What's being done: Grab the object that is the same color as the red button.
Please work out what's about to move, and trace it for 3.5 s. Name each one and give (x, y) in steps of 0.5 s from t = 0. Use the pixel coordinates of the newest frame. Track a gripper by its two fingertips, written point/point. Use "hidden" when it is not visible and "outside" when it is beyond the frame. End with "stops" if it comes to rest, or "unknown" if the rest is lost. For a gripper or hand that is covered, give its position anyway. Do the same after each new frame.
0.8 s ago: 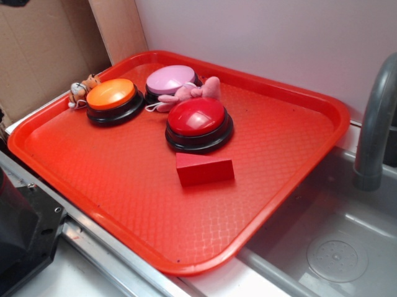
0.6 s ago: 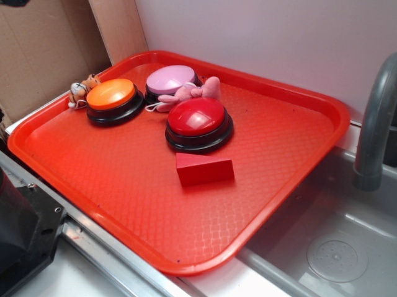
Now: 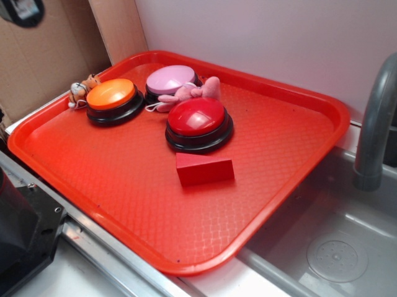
red triangular block: (204, 170) (204, 170) (204, 170) (204, 170) (203, 172) (199, 179) (169, 150) (117, 85)
robot's right gripper: outside/(34, 13) (109, 29)/(123, 59) (185, 79)/(187, 115) (214, 123)/(210, 164) (223, 150)/(217, 191) (221, 169)/(217, 192) (193, 145)/(191, 161) (121, 62)/(126, 70)

